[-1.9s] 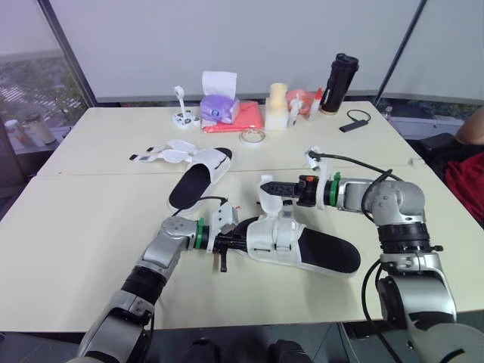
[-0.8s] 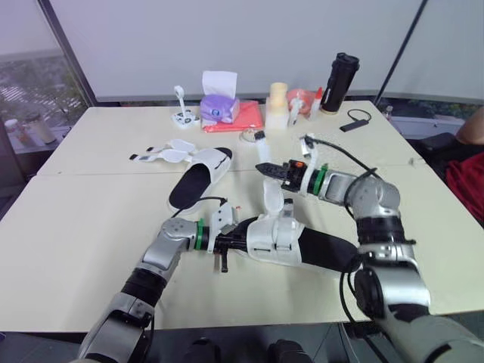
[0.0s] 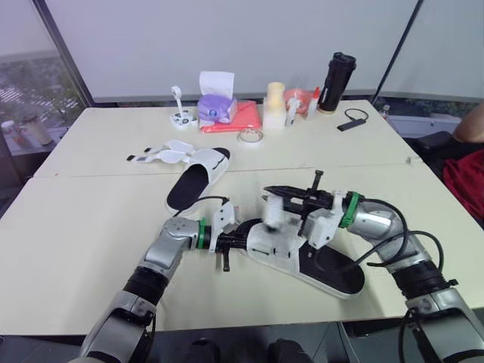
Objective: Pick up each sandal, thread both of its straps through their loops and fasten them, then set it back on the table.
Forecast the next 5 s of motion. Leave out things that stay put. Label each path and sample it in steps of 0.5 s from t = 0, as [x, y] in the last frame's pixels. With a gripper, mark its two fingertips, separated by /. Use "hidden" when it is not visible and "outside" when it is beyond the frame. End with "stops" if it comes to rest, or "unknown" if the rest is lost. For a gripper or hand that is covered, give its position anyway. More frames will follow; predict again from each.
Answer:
right gripper: [263, 188]/[262, 197] [292, 181]/[288, 212] [326, 197]/[312, 214] [281, 298]/[285, 274] [257, 293]/[268, 277] [244, 274]/[256, 265] [258, 251]/[261, 252] [267, 233]/[269, 236] stops

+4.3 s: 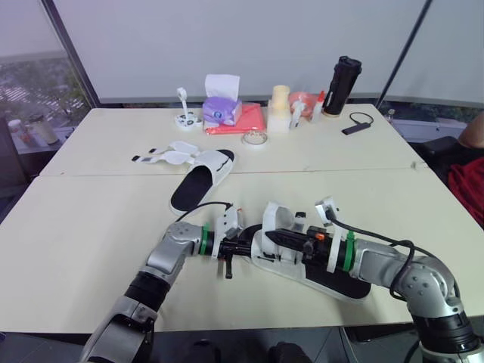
left gripper: [263, 248]/[262, 253] [263, 248]/[262, 253] [263, 248]/[262, 254] [264, 249]/[262, 254] [264, 249]/[262, 255] [264, 250]/[262, 255] [264, 249]/[262, 255] [264, 249]/[262, 254] [262, 251]/[260, 256] [259, 254]/[258, 259] [257, 256]/[256, 262]
right gripper: [265, 233]/[267, 236] [264, 233]/[266, 236] [265, 235]/[267, 238] [267, 239]/[270, 242] [270, 242]/[272, 245] [271, 237]/[273, 240] [269, 233]/[272, 235] [266, 240]/[268, 242] stops

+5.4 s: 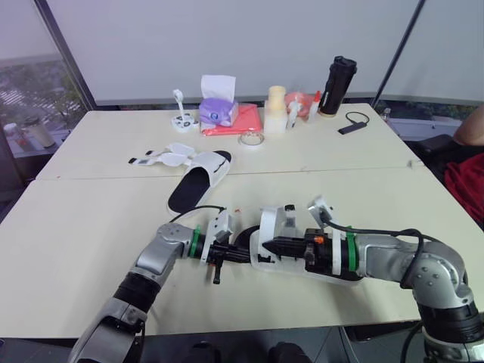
white and black strap sandal: [295, 252] [295, 252] [295, 252] [295, 252] [295, 252] [296, 252] [298, 253] [298, 253] [300, 254] [304, 256] [304, 256]
right gripper: [262, 244]/[264, 247] [263, 244]/[265, 247] [264, 244]/[267, 246] [265, 244]/[268, 247] [266, 246]/[268, 248] [266, 247]/[268, 249] [266, 248]/[268, 251] [266, 253]/[268, 253] [264, 247]/[271, 244] [262, 235]/[275, 229] [266, 260]/[277, 252]

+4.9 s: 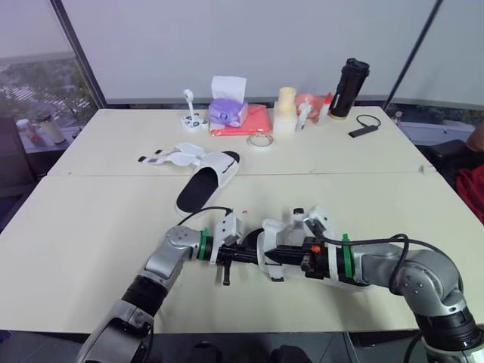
right gripper: [264, 253]/[275, 249] [275, 285]/[285, 267] [281, 308]/[291, 280] [267, 294]/[282, 273] [268, 281]/[278, 275] [280, 317]/[283, 316] [266, 263]/[269, 266] [264, 220]/[270, 219] [262, 214]/[278, 201] [261, 219]/[266, 214] [265, 211]/[269, 208]

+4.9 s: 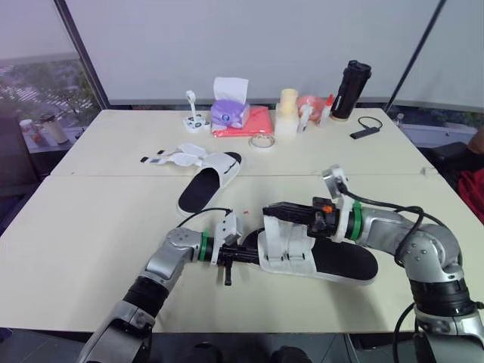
white and black strap sandal: [307, 252] [306, 253] [306, 253] [303, 252] [299, 251] [297, 248] [307, 220] [332, 187] [351, 198] [369, 209] [380, 216]
left gripper: [268, 256]/[266, 262] [268, 256]/[267, 261] [268, 256]/[267, 261] [252, 247]/[255, 260] [232, 235]/[239, 259] [230, 224]/[237, 253] [230, 220]/[238, 248] [235, 215]/[245, 241] [237, 212]/[249, 238] [240, 209]/[253, 235] [225, 196]/[240, 218]
right gripper: [262, 210]/[267, 207] [273, 214]/[276, 213] [275, 220]/[286, 213] [288, 233]/[296, 230] [303, 247]/[307, 252] [288, 238]/[292, 248] [293, 199]/[295, 210] [327, 155]/[326, 166] [347, 162]/[344, 172] [366, 168]/[363, 178] [359, 187]/[363, 197]

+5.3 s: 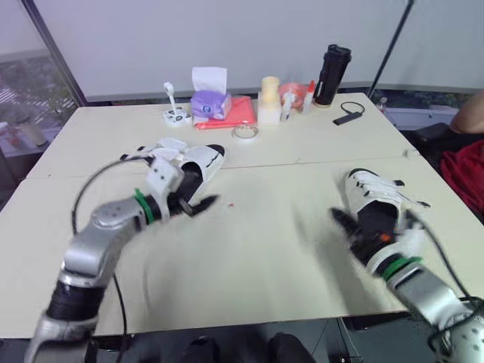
white and black strap sandal: [380, 216] [382, 217] [385, 218] stops
white and black strap sandal: [198, 175] [198, 175] [198, 174] [204, 179] [218, 195] [231, 211] [239, 220] stops
left gripper: [200, 177]/[219, 196] [203, 168]/[214, 182] [207, 159]/[209, 169] [216, 161]/[212, 169] [231, 180]/[227, 188] [246, 199]/[241, 206] [252, 206]/[247, 219] [234, 194]/[233, 214] [213, 177]/[217, 206] [214, 199]/[214, 217] [215, 220]/[212, 228]
right gripper: [331, 209]/[348, 220] [305, 207]/[324, 211] [279, 204]/[301, 203] [269, 205]/[292, 198] [283, 209]/[305, 201] [297, 214]/[317, 204] [302, 219]/[321, 207] [296, 227]/[312, 213] [294, 228]/[310, 214] [287, 224]/[303, 210] [280, 221]/[296, 206]

